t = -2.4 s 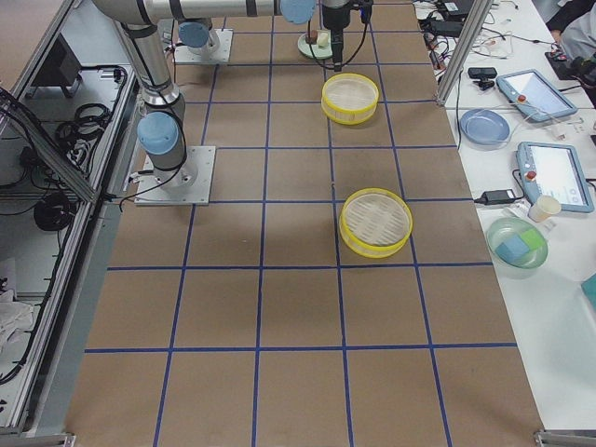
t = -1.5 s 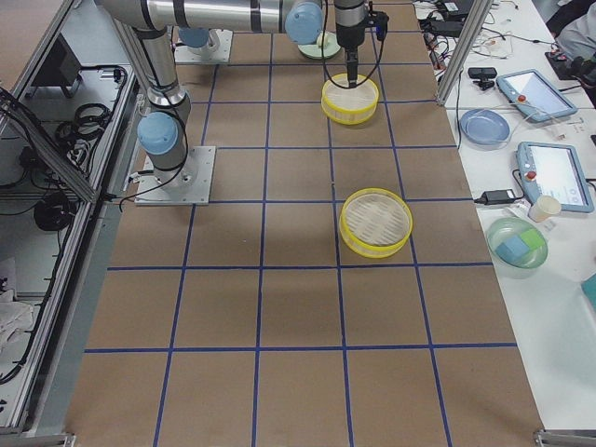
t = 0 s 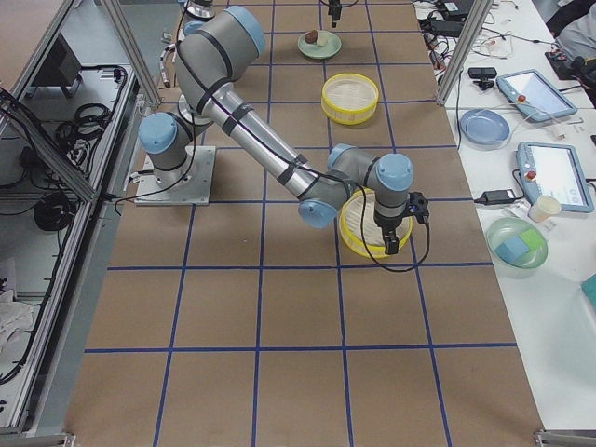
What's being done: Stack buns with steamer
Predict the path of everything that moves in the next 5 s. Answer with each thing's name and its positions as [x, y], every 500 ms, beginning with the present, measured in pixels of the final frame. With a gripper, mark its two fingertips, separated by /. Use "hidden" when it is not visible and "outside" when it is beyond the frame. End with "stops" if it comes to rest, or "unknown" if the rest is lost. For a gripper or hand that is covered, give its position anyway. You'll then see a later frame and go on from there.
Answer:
yellow steamer tray: [375, 223] [375, 223] [375, 223] [372, 223] [370, 207] [370, 183] [369, 164] [368, 144] [364, 113] [360, 91] [356, 83]
white bun: [322, 40] [321, 41] [321, 42] [331, 36] [346, 45] [360, 61] hidden hidden hidden hidden hidden
robot's left gripper: [331, 17]/[334, 28] [327, 31]/[330, 41] [321, 39]/[322, 44] [334, 33]/[334, 35] [357, 32]/[358, 32] [361, 58]/[362, 58] [346, 76]/[349, 77] [347, 62]/[361, 65] [352, 27]/[362, 32] [335, 17]/[337, 28] [323, 23]/[318, 33]
robot's right gripper: [382, 227]/[389, 252] [381, 236]/[388, 261] [380, 242]/[385, 262] [380, 250]/[381, 254] [381, 245]/[382, 247] [377, 210]/[377, 212] [372, 177]/[372, 179] [371, 157]/[372, 159] [369, 139]/[369, 141] [357, 103]/[356, 105] [350, 94]/[350, 95]

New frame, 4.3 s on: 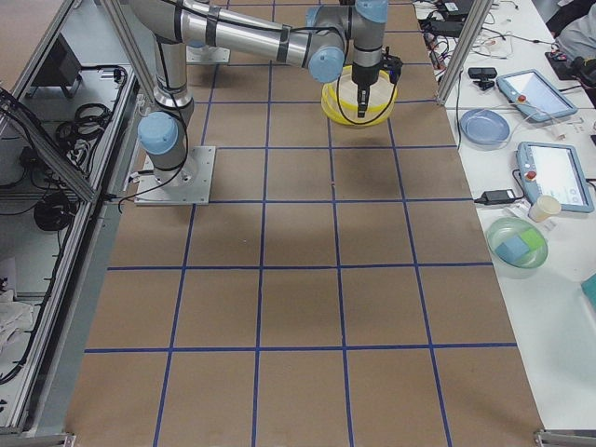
yellow steamer tray: [361, 94] [357, 86] [354, 82] [353, 84] stops
robot's left gripper: [342, 17]/[348, 26] [326, 21]/[323, 31] [318, 30]/[313, 39] [316, 35]/[310, 43] [314, 38]/[312, 42] [326, 28]/[324, 30] [338, 12]/[337, 13] [344, 1]/[344, 2] [349, 1]/[349, 3] [352, 6]/[353, 8] [354, 13]/[355, 14]
robot's right gripper: [361, 115]/[361, 117] [351, 95]/[351, 96] [349, 96]/[349, 98] [349, 101]/[348, 102] [348, 103]/[348, 104] [348, 103]/[347, 104] [347, 103]/[347, 105] [347, 104]/[346, 105] [347, 102]/[346, 104] [347, 102]/[346, 104] [350, 93]/[346, 105]

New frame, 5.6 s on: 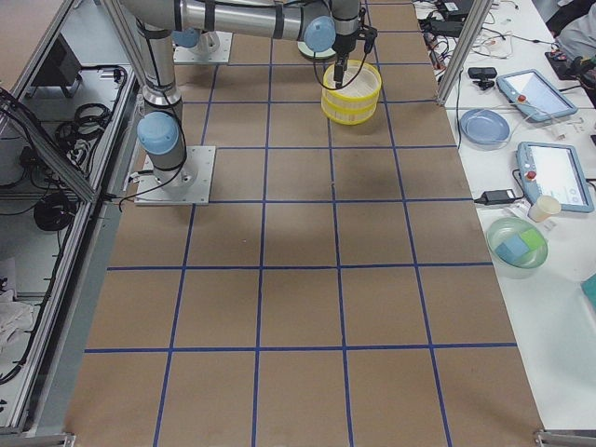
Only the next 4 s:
robot's left gripper: [354, 34]/[356, 34] [362, 59]/[364, 59] [357, 65]/[368, 66] [356, 55]/[370, 58] [351, 23]/[359, 32] outside/[336, 2] outside stops
robot's right gripper: [343, 71]/[339, 87] [328, 56]/[326, 74] [322, 54]/[322, 72] stops

